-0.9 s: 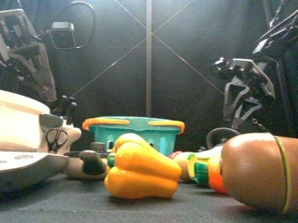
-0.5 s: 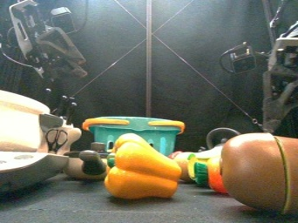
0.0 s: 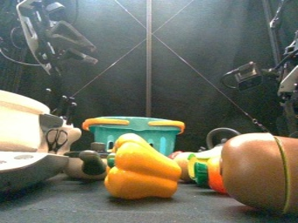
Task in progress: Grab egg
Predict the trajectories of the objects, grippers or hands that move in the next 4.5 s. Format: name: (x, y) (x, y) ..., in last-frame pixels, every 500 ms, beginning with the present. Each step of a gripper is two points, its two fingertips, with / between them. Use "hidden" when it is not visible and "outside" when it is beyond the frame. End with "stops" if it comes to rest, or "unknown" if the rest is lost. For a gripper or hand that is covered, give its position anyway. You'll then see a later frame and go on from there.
left gripper: (96, 49)/(97, 61) (97, 57)/(98, 69) (97, 58)/(98, 70) (97, 59)/(97, 71) (96, 61)/(97, 73) (95, 64)/(95, 75) (94, 66)/(94, 77) (92, 68)/(93, 80) (91, 71)/(91, 82) (91, 72)/(91, 83)
right gripper: (293, 144)/(287, 142) (272, 149)/(273, 145) (246, 148)/(248, 147) (219, 147)/(223, 148) (204, 148)/(209, 150) (197, 149)/(202, 151) (190, 150)/(196, 152) (188, 160)/(195, 160) (189, 172)/(197, 170) (190, 177)/(198, 174)

